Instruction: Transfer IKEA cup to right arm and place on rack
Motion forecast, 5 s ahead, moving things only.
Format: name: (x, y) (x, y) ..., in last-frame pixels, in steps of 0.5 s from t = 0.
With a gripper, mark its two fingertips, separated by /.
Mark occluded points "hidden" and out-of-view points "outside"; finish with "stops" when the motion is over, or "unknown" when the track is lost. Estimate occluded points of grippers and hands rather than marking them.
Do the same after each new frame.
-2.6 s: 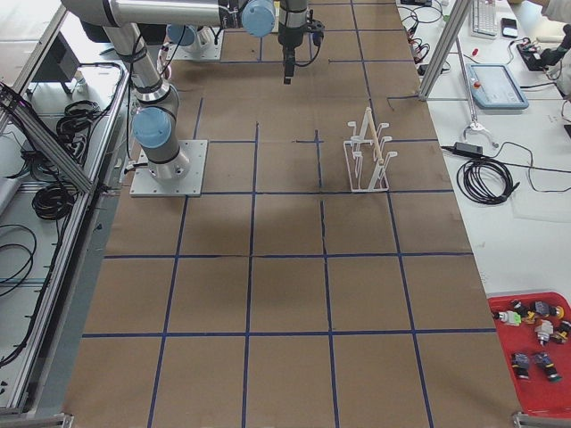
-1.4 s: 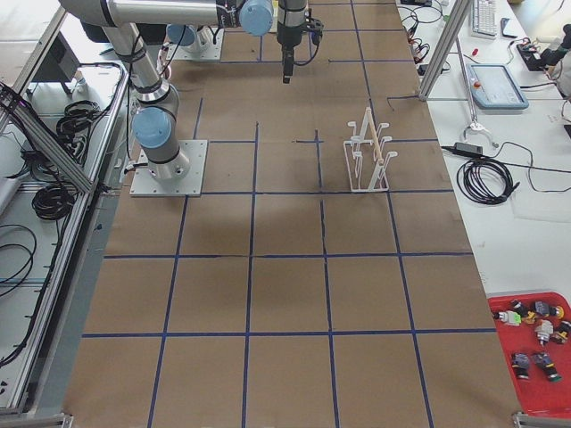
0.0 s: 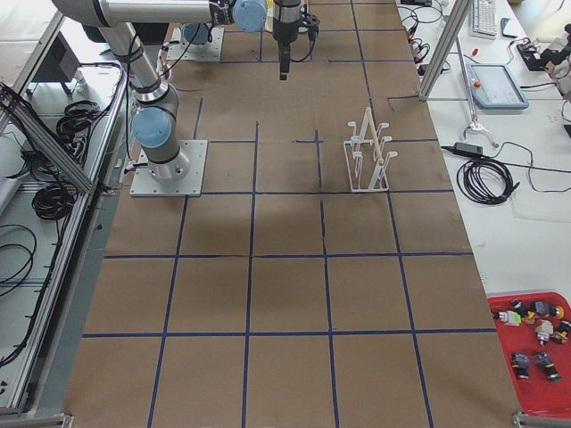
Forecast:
robot's left gripper: outside outside (302, 3)/(302, 13) (300, 12)/(301, 22) (299, 16)/(299, 26) (299, 18)/(299, 26) (299, 21)/(298, 23) (297, 14)/(297, 14) outside outside outside
robot's right gripper: (283, 63)/(283, 80) (283, 62)/(283, 79) (282, 62)/(283, 79) (282, 62)/(283, 80) (282, 62)/(283, 80) (283, 62)/(283, 79) (283, 61)/(283, 79) (283, 59)/(283, 77) (290, 50)/(289, 70) (304, 41)/(302, 64) (312, 20)/(307, 46)

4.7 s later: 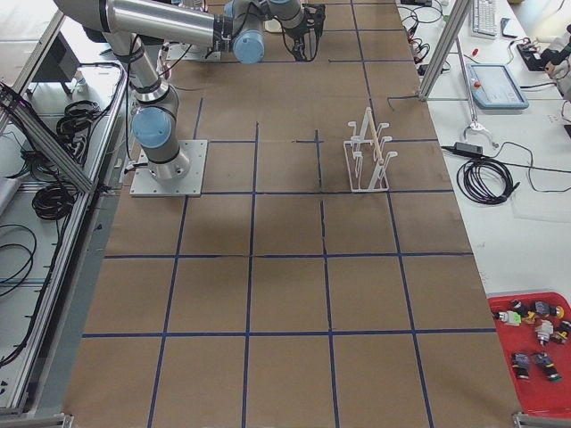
light blue cup: hidden hidden hidden (342, 6) (336, 19) (330, 31) (331, 35) (332, 37) stops
robot's left gripper: outside outside outside (335, 8)/(334, 8) (321, 19)/(320, 20) (323, 32)/(322, 32) (326, 36)/(325, 36) (328, 42)/(327, 43) stops
robot's right gripper: (308, 33)/(305, 58) (315, 15)/(308, 41) (315, 10)/(308, 37) (319, 10)/(313, 37) (324, 15)/(317, 42) (329, 22)/(322, 49) (328, 21)/(321, 47) (328, 27)/(319, 51) (334, 32)/(325, 56) stops

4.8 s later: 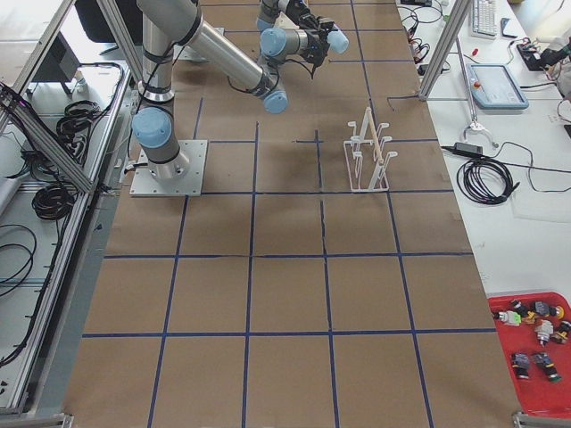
light blue cup: (335, 39) (335, 39) (335, 39) (335, 39) (335, 39) (335, 39) (336, 39) (337, 40) (338, 40) (348, 45) (359, 51)
robot's left gripper: (329, 40)/(328, 40) (328, 40)/(328, 40) (328, 40)/(328, 40) (328, 40)/(328, 40) (328, 40)/(328, 40) (328, 39)/(328, 39) (328, 39)/(328, 39) (331, 36)/(327, 38) (333, 31)/(320, 37) (336, 13)/(326, 18) outside/(331, 3)
robot's right gripper: (337, 32)/(327, 54) (338, 32)/(327, 53) (343, 33)/(331, 54) (345, 35)/(334, 56) (345, 34)/(334, 54) (345, 33)/(334, 52) (345, 35)/(337, 50) (346, 35)/(337, 50) (346, 34)/(338, 49) (355, 36)/(347, 51) (364, 42)/(357, 59)

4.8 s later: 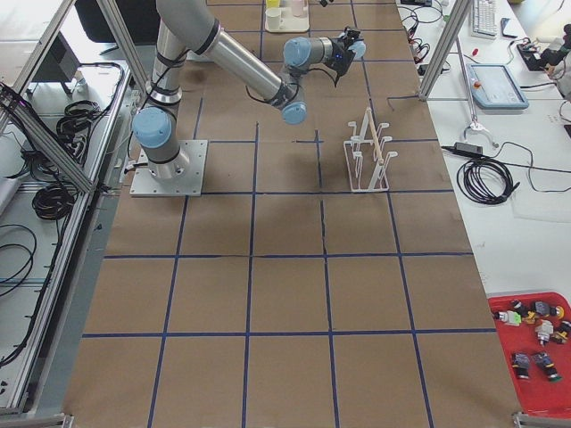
light blue cup: (355, 48) (367, 58) (378, 68) (389, 79) (395, 92) (397, 104) (394, 114) (390, 121) (385, 128) (383, 132) (382, 135)
robot's left gripper: (335, 3)/(329, 7) outside outside/(320, 1) outside outside outside outside outside outside/(273, 6) (274, 8)/(274, 18) (274, 15)/(274, 25)
robot's right gripper: (362, 40)/(354, 56) (369, 48)/(365, 67) (382, 62)/(382, 80) (396, 68)/(398, 84) (403, 81)/(405, 97) (403, 97)/(405, 113) (401, 104)/(403, 119) (398, 109)/(400, 123) (394, 109)/(396, 127) (394, 102)/(397, 123) (396, 75)/(401, 96)

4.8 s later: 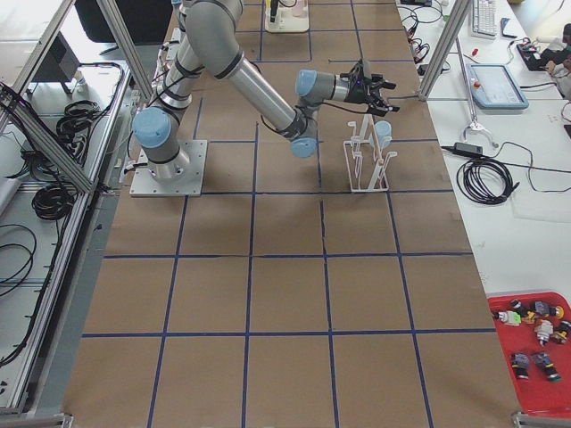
white cup: (273, 19) (273, 19) (273, 19) (274, 11) hidden hidden hidden hidden hidden (335, 8) (331, 14)
robot's left gripper: (275, 14)/(274, 23) (274, 17)/(273, 26) (273, 20)/(273, 26) (274, 17)/(274, 18) outside outside outside outside outside (334, 6)/(334, 7) (322, 24)/(322, 24)
robot's right gripper: (397, 87)/(400, 108) (392, 58)/(400, 78) (382, 32)/(393, 53) (379, 22)/(385, 50) (375, 17)/(376, 46) (373, 17)/(368, 45) (373, 17)/(365, 43) (372, 18)/(364, 43) (372, 19)/(363, 44) (369, 18)/(360, 43) (363, 19)/(354, 43)

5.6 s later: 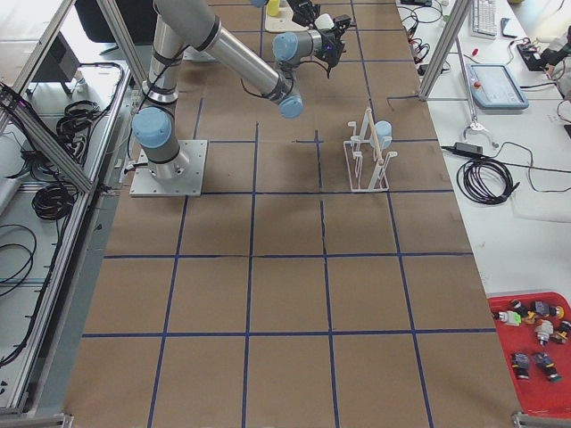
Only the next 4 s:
robot's right gripper: (355, 27)/(346, 50) (348, 37)/(337, 58) (343, 37)/(332, 57) (340, 34)/(328, 54) (339, 31)/(328, 50) (340, 29)/(329, 48) (340, 28)/(328, 47) (339, 29)/(330, 43) (338, 28)/(330, 42)

